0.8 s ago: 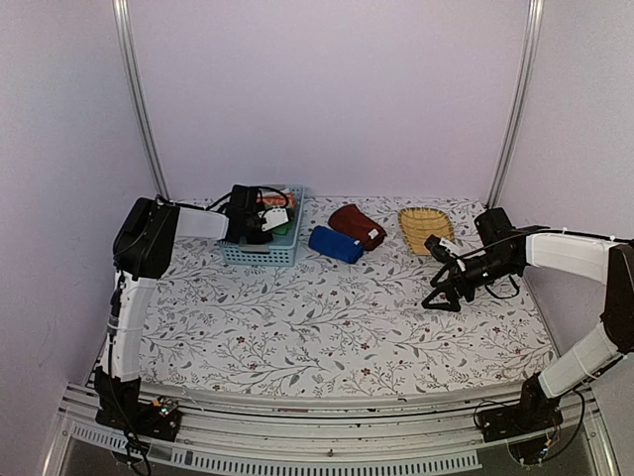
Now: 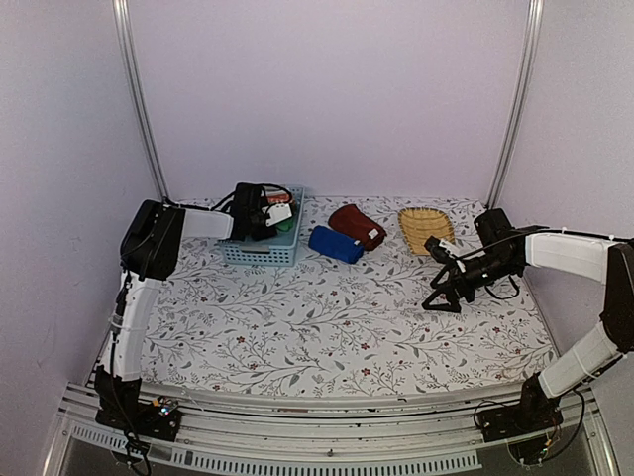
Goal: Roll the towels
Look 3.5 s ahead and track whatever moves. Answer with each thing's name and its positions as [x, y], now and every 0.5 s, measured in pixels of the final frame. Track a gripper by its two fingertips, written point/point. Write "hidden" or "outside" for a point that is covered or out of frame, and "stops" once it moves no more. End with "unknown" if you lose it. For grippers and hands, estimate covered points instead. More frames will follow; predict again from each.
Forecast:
robot's left gripper: [266, 206]/[272, 227] [263, 203]/[272, 233] [261, 198]/[270, 229] [256, 186]/[272, 206] [275, 223]/[275, 223] [274, 229]/[274, 229] [275, 229]/[275, 229] [267, 175]/[268, 175]
robot's right gripper: [424, 306]/[432, 286] [424, 309]/[432, 289] [425, 310]/[432, 290] [425, 309]/[431, 289] [424, 312]/[430, 293] [423, 314]/[430, 295] [423, 310]/[430, 291] [433, 214]/[450, 192]

